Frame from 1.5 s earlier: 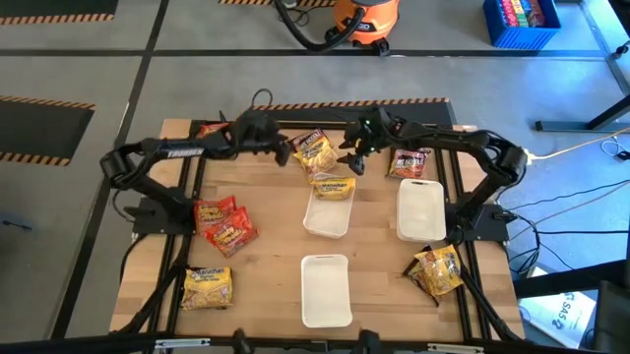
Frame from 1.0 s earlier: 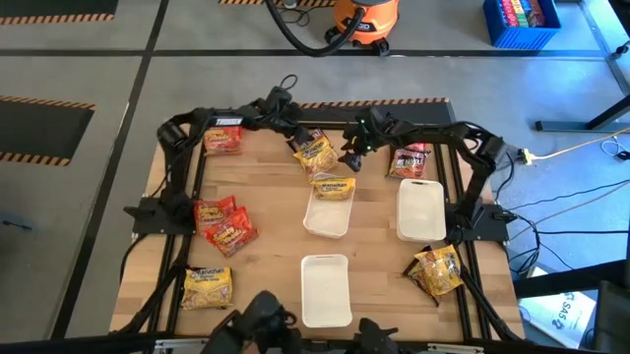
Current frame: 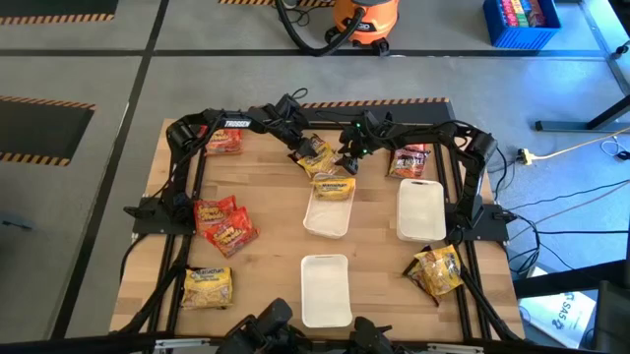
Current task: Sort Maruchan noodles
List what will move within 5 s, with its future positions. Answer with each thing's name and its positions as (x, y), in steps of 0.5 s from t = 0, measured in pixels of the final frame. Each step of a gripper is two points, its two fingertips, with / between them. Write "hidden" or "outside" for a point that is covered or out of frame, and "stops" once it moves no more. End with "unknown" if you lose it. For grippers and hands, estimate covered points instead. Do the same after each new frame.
robot's left gripper: (313, 154)/(318, 157) (316, 157)/(321, 160) (316, 157)/(321, 161) (319, 161)/(322, 164) (321, 161)/(321, 161) (318, 149)/(318, 149) (316, 143)/(316, 143) (317, 143)/(317, 143) (320, 146)/(320, 146) (321, 145)/(321, 145) (317, 136)/(318, 145)
robot's right gripper: (335, 163)/(338, 153) (333, 161)/(336, 151) (332, 159)/(335, 149) (332, 159)/(335, 149) (333, 156)/(336, 146) (343, 143)/(348, 132) (347, 146)/(351, 134) (341, 153)/(343, 136) (328, 165)/(326, 147) (322, 161)/(321, 151) (324, 162)/(323, 154)

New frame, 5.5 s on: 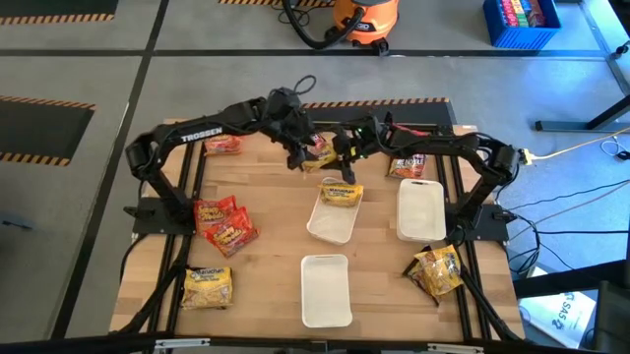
yellow Maruchan noodle packet: (321, 155) (319, 156) (321, 156) (323, 163) (331, 187) (337, 195) (337, 192) (336, 188) (336, 186) stops
yellow Maruchan noodle packet: (342, 194) (342, 194) (342, 194) (342, 194) (342, 194) (341, 193) (337, 188) (335, 183) (337, 179) stops
white plastic tray: (335, 210) (335, 210) (335, 210) (335, 210) (335, 210) (334, 210) (331, 206) (328, 201) (330, 196) (331, 193) (331, 191)
robot's left gripper: (316, 147)/(317, 161) (312, 154)/(314, 168) (313, 161)/(314, 169) (314, 164)/(314, 170) (327, 184)/(325, 191) (333, 195)/(331, 202) (334, 194)/(332, 201) (329, 190)/(328, 197) (331, 191)/(329, 198) (332, 181)/(330, 192) (331, 178)/(330, 189)
robot's right gripper: (319, 168)/(318, 160) (315, 169)/(314, 162) (314, 170)/(313, 162) (340, 182)/(338, 166) (365, 208)/(366, 194) (359, 204)/(362, 193) (354, 194)/(357, 183) stops

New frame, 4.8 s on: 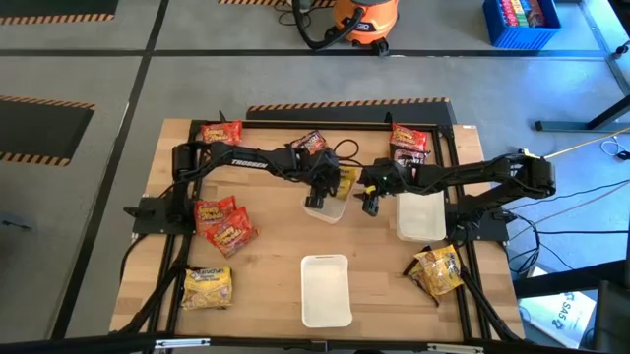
robot's left gripper: (331, 180)/(330, 191) (332, 176)/(331, 187) (332, 170)/(332, 181) (331, 166)/(331, 178) (313, 181)/(314, 192) (293, 195)/(295, 205) (283, 225)/(285, 235) (235, 266)/(238, 275) (211, 255)/(215, 263) (211, 251)/(217, 259) (204, 267)/(212, 277)
robot's right gripper: (353, 196)/(357, 184) (353, 197)/(356, 185) (353, 197)/(356, 185) (353, 197)/(357, 185) (354, 197)/(356, 186) (353, 197)/(355, 185) (346, 223)/(347, 210) (340, 248)/(339, 234) (335, 249)/(335, 235) stops

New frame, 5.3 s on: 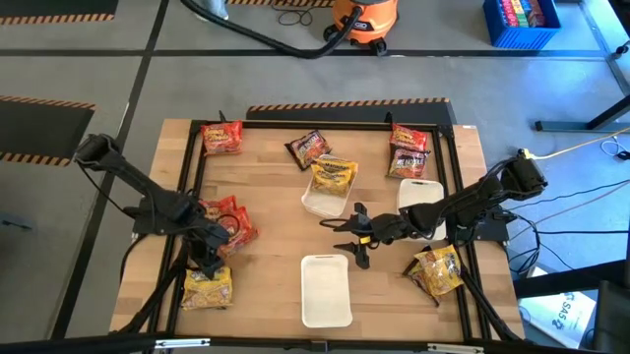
yellow Maruchan noodle packet: (208, 287) (209, 288) (209, 292) (209, 293) (224, 293) (257, 267) (283, 238) (298, 215) (308, 193) (313, 194) (317, 201)
orange vacuum cleaner: (365, 20) (365, 20) (356, 20) (337, 20) (330, 20) stops
robot's left gripper: (204, 270)/(212, 280) (207, 277)/(213, 287) (211, 281)/(212, 284) (213, 284)/(213, 284) (225, 286)/(225, 286) (258, 260)/(258, 260) (279, 228)/(279, 228) (294, 200)/(294, 200) (304, 182)/(304, 182) (312, 184)/(312, 184) (313, 192)/(313, 192)
robot's right gripper: (333, 246)/(334, 232) (333, 246)/(333, 232) (333, 244)/(334, 230) (333, 244)/(334, 230) (333, 244)/(334, 230) (334, 241)/(335, 228) (330, 236)/(334, 217) (339, 214)/(346, 195) (358, 200)/(364, 186) (355, 190)/(357, 186) (348, 185)/(350, 180)

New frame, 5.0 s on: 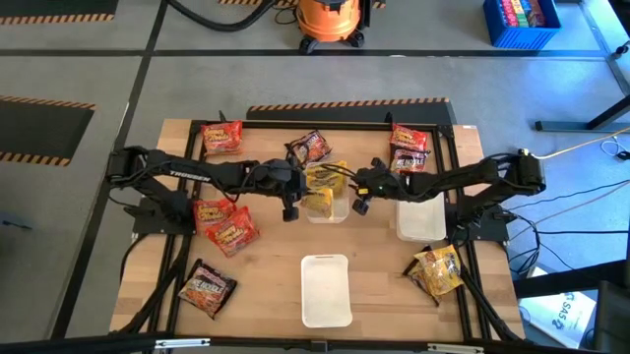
yellow Maruchan noodle packet: (317, 201) (321, 190) (324, 183) stops
robot's left gripper: (313, 192)/(313, 192) (317, 172)/(317, 172) (317, 170)/(317, 170) (319, 173)/(319, 173) (320, 174)/(320, 174) (317, 174)/(319, 185) (317, 161)/(321, 177) (318, 167)/(319, 181) (325, 173)/(326, 186) (324, 164)/(326, 179) (326, 180)/(326, 194)
robot's right gripper: (348, 185)/(350, 180) (354, 181)/(356, 176) (335, 187)/(340, 171) (324, 188)/(330, 170) (324, 184)/(326, 177) (325, 187)/(327, 179) stops

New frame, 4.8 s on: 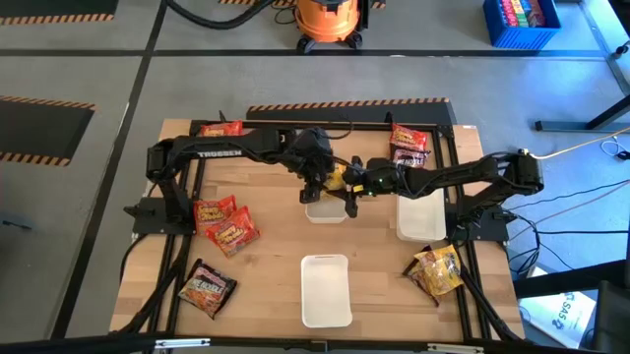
robot's left gripper: (327, 176)/(327, 190) (322, 167)/(323, 181) (325, 177)/(324, 191) (323, 180)/(323, 190) (322, 181)/(322, 189) (323, 182)/(324, 190) (324, 187)/(325, 195) (323, 188)/(324, 196) (322, 192)/(323, 200) (322, 190)/(322, 199) (324, 185)/(324, 197)
robot's right gripper: (326, 190)/(328, 181) (325, 188)/(327, 179) (324, 188)/(326, 179) (325, 189)/(326, 180) (338, 194)/(341, 180) (358, 191)/(364, 177) (358, 192)/(364, 179) (357, 192)/(364, 179) (353, 197)/(359, 184) (349, 199)/(354, 186) (349, 200)/(354, 187)

